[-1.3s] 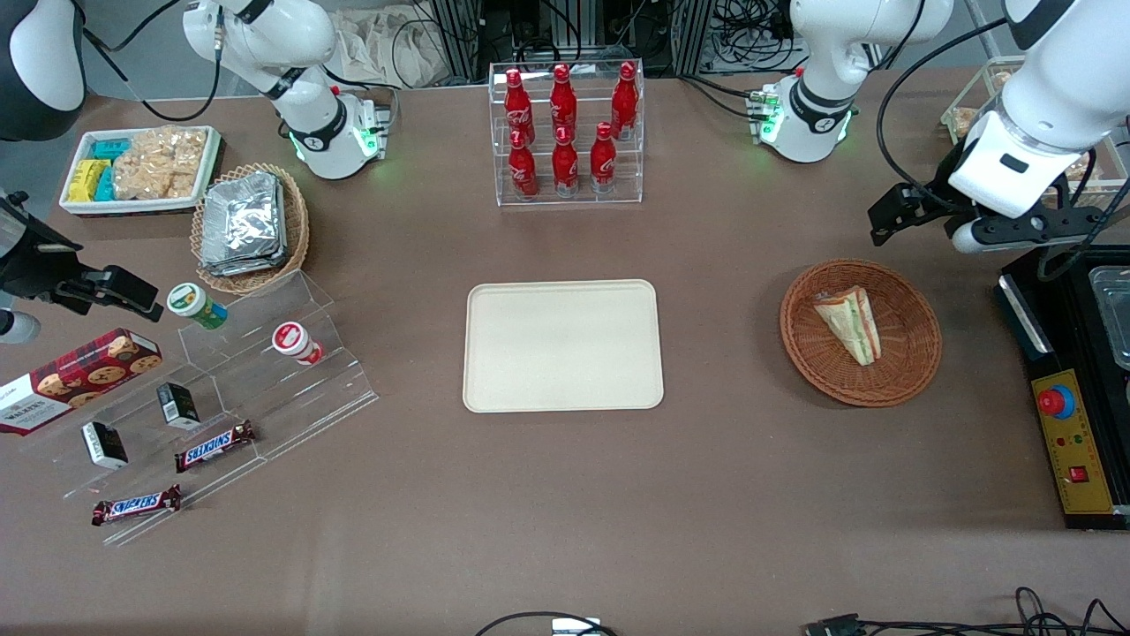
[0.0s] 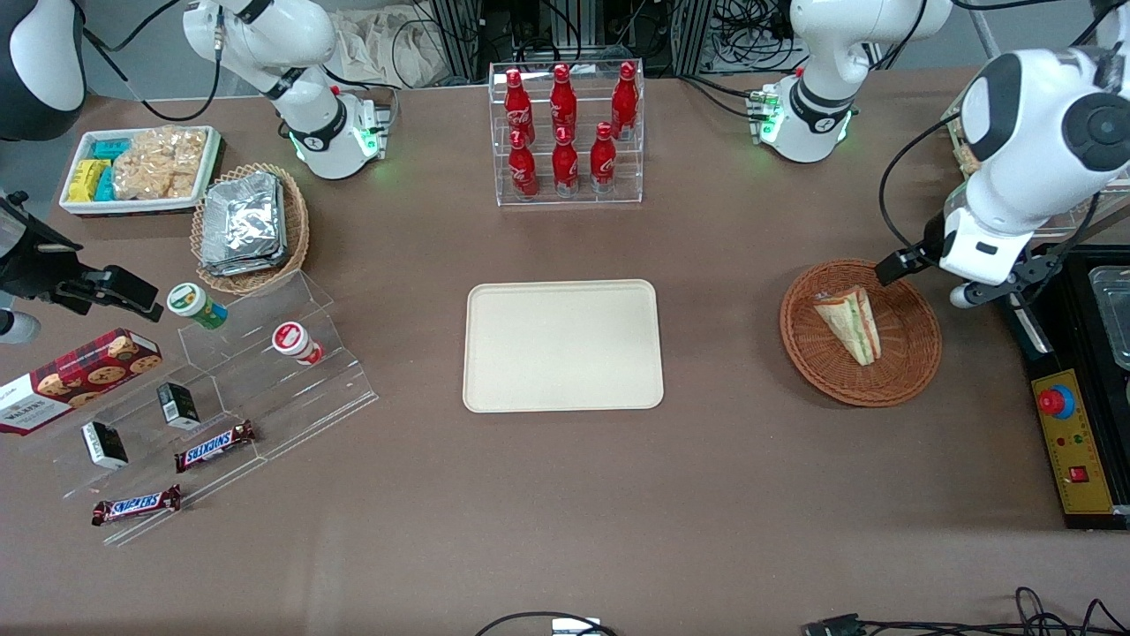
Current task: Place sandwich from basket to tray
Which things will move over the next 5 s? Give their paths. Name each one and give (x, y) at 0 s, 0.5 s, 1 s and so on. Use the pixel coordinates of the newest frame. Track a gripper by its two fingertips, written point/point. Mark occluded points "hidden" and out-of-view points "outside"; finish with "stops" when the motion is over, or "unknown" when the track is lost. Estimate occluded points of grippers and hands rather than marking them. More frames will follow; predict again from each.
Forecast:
wrapped triangular sandwich: (851, 323) (851, 323) (851, 323) (855, 321) (881, 309) (917, 283) (828, 230) (694, 221) (653, 285) (643, 328) (642, 344)
gripper: (884, 280)/(936, 259) (854, 312)/(897, 293) (836, 327)/(875, 309) (842, 327)/(864, 317) (852, 324)/(862, 319) (921, 279)/(933, 275) (856, 219)/(871, 217) (656, 172)/(670, 172) (629, 266)/(640, 267) (642, 316)/(652, 318) (641, 335)/(650, 335)

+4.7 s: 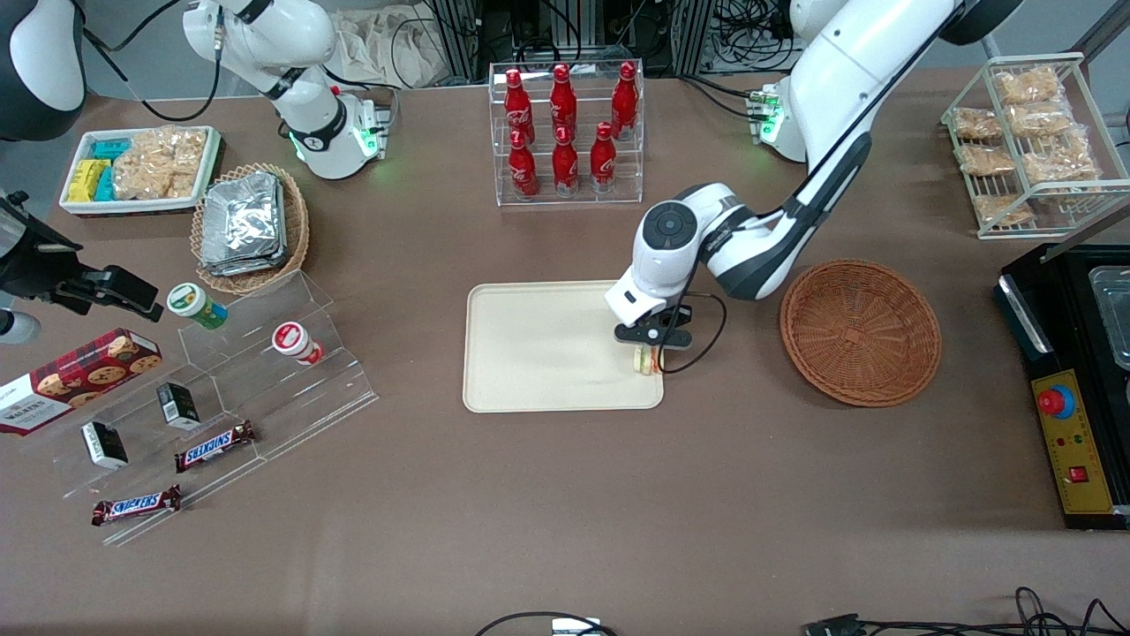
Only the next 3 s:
gripper: (645, 329)/(654, 330) (640, 335)/(650, 336) (636, 339)/(646, 340) (627, 339)/(653, 340) (618, 339)/(665, 340) (661, 310)/(719, 305) (833, 288)/(904, 282)

